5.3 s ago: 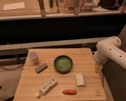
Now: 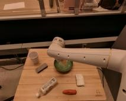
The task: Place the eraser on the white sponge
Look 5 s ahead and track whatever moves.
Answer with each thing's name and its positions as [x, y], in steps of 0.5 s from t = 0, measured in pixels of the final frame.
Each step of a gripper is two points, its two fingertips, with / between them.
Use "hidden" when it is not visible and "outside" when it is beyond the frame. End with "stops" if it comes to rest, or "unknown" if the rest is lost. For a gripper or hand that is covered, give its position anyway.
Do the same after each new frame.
robot's right gripper: [66, 64]/[55, 55] [62, 64]/[51, 56] [60, 64]/[49, 57] [58, 64]/[47, 57] [56, 64]/[45, 58] [54, 64]/[43, 58] [53, 64]/[42, 58] [52, 63]/[41, 58] [51, 63]/[39, 59] [50, 64]/[38, 60] [50, 66]/[38, 63]

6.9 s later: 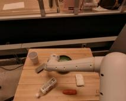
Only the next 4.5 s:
robot's right gripper: [47, 69]/[47, 69] [49, 70]/[45, 70] [51, 71]/[42, 68] [52, 72]/[40, 67] [51, 72]/[40, 66] [48, 72]/[38, 65] [46, 71]/[36, 62] [44, 71]/[37, 60] [43, 71]/[38, 60] [44, 72]/[38, 61]

